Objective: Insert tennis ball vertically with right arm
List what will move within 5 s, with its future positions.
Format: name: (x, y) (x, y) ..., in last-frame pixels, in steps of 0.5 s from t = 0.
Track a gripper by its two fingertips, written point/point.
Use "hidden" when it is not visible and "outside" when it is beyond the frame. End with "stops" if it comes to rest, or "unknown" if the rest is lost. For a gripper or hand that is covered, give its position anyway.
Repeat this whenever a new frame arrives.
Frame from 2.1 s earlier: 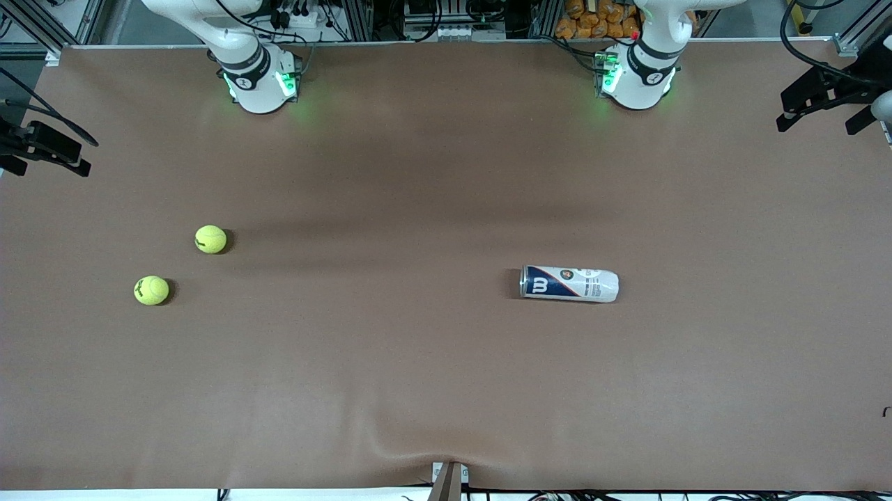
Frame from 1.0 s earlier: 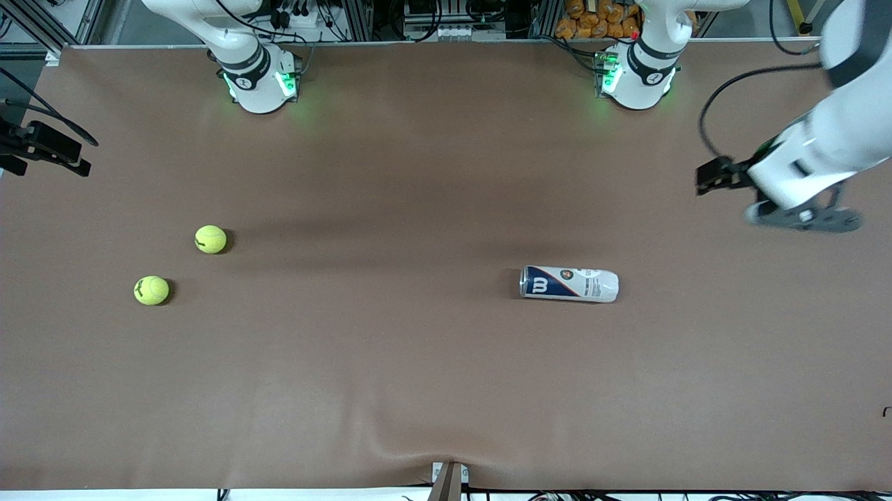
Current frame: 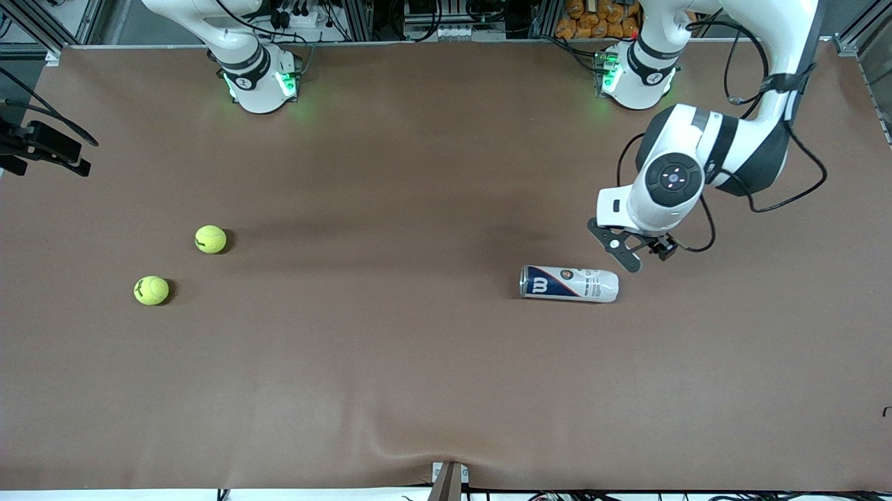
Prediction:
white and blue tennis ball can: (569, 284) (569, 284) (569, 284) (569, 284) (569, 284) (569, 283) (569, 281) (569, 281) (569, 282) (524, 282) (466, 281)
robot's left gripper: (621, 219)/(652, 248) (611, 230)/(624, 266) (599, 244)/(606, 280) (593, 254)/(597, 290) (587, 259)/(590, 295) (587, 263)/(589, 298) (589, 266)/(590, 301) (592, 268)/(593, 300) (592, 274)/(593, 297) (580, 282)/(582, 306) (489, 274)/(497, 298)

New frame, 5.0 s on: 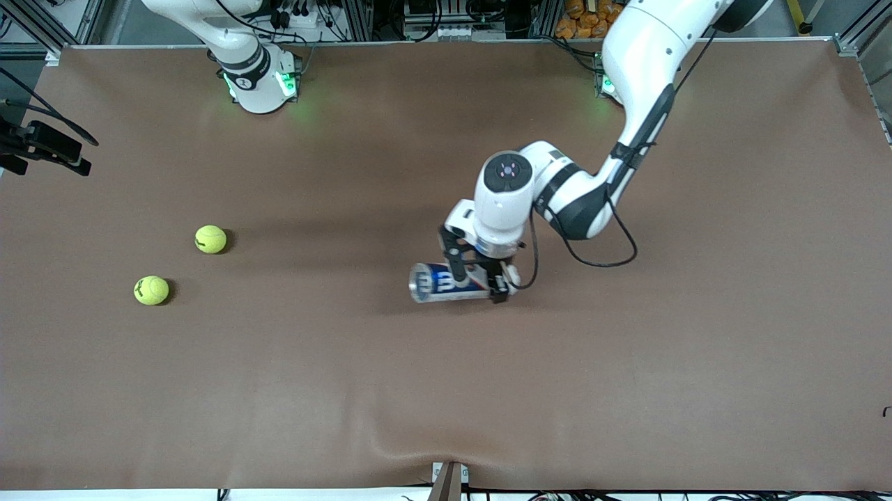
white and blue tennis ball can: (464, 281) (412, 287) (407, 285) (404, 282) (403, 279) (403, 277) (404, 276) (405, 274) (406, 271) stops
yellow tennis ball: (210, 239) (210, 239) (210, 239) (210, 239) (210, 239) (210, 239) (213, 239) (210, 240) (226, 242) (278, 240) (329, 236)
robot's left gripper: (485, 273)/(493, 297) (418, 283)/(436, 306) (399, 285)/(416, 306) (394, 278)/(410, 298) (397, 278)/(414, 299) (396, 276)/(415, 299) (398, 273)/(420, 301) (398, 271)/(420, 299) (398, 268)/(420, 296) (402, 260)/(424, 288) (403, 261)/(425, 289)
robot's right gripper: (28, 169)/(87, 170) (30, 174)/(89, 175) (80, 224)/(131, 225) (129, 235)/(172, 237) (170, 232)/(207, 234) (182, 236)/(218, 237) (193, 238)/(227, 239) (198, 239)/(223, 239) (192, 248)/(217, 250) (247, 247)/(270, 257) (318, 229)/(338, 249)

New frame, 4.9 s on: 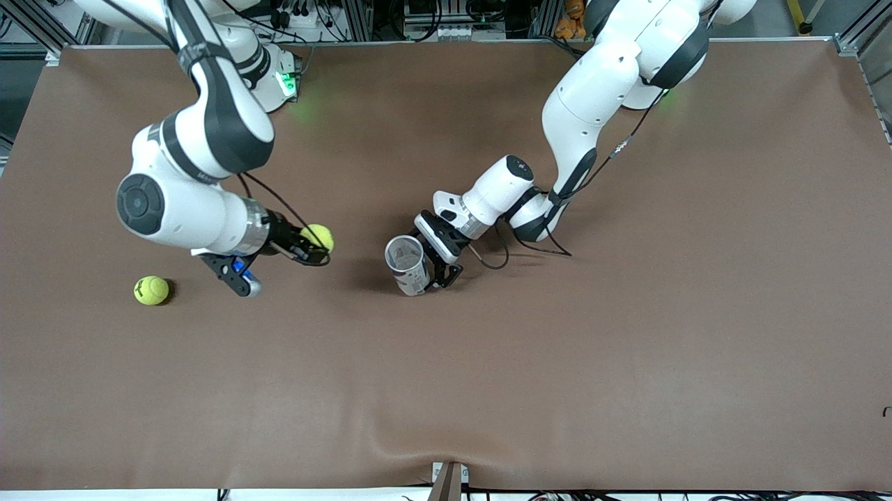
yellow tennis ball: (316, 239) (361, 234) (383, 241) (390, 251) (398, 257) (410, 275) stops
robot's right gripper: (305, 234)/(326, 252) (348, 224)/(364, 248) (374, 233)/(389, 258) (380, 241)/(394, 266) (387, 245)/(401, 271) (384, 237)/(405, 274) (311, 247)/(337, 282) (188, 269)/(229, 287) (127, 290)/(166, 296) (112, 285)/(149, 283) (127, 290)/(162, 285)

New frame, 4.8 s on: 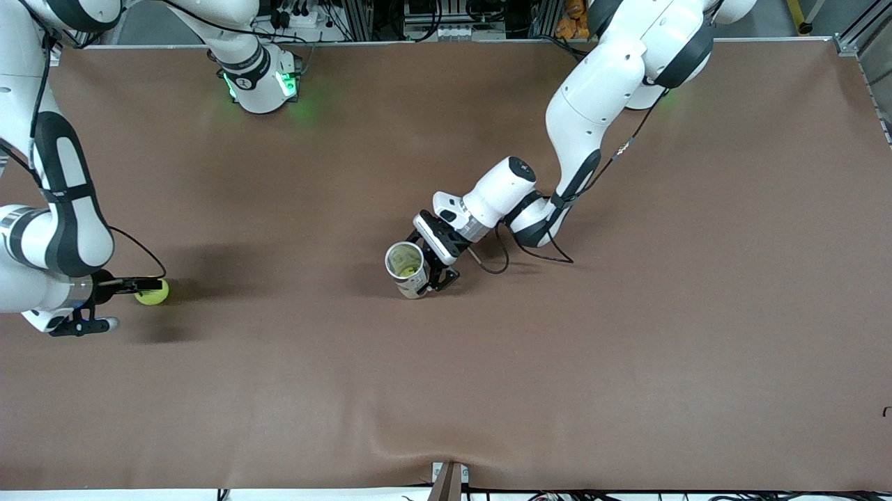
yellow tennis ball: (152, 289) (152, 289) (158, 287) (206, 277) (281, 264) (352, 252) (393, 255) (405, 258) (409, 266) stops
robot's right gripper: (121, 288)/(157, 285) (129, 290)/(164, 285) (141, 287)/(165, 284) (183, 274)/(205, 278) (283, 246)/(306, 261) (354, 225)/(373, 248) (387, 245)/(402, 270) (390, 242)/(408, 272) (389, 237)/(411, 273) (336, 256)/(359, 293) (250, 268)/(286, 291)

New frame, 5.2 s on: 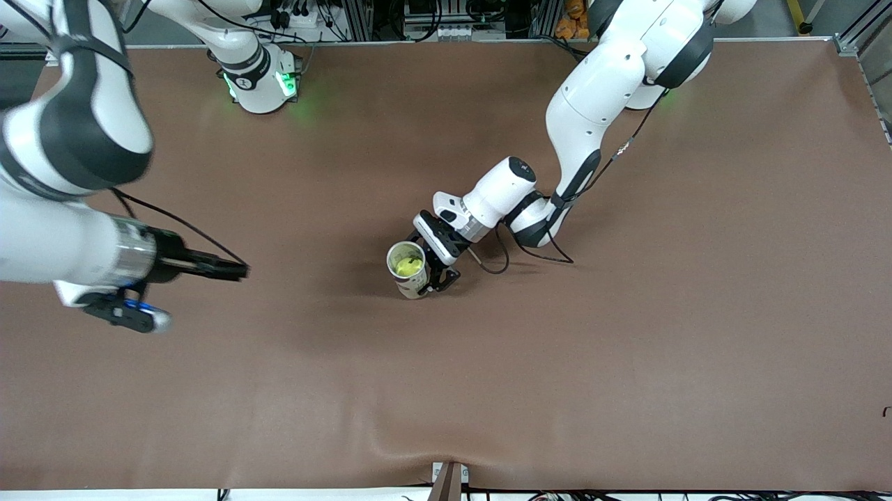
robot's left gripper: (400, 267)/(419, 293) (401, 265)/(423, 294) (425, 262)/(447, 291) (446, 250)/(467, 278) (488, 257)/(512, 285) (523, 278)/(553, 301) (555, 297)/(591, 312) (596, 298)/(640, 304) (668, 293)/(719, 292) (768, 270)/(829, 264) (788, 190)/(852, 184)
robot's right gripper: (200, 258)/(243, 270) (85, 213)/(138, 215) (78, 178)/(135, 177) (60, 183)/(119, 183) stops

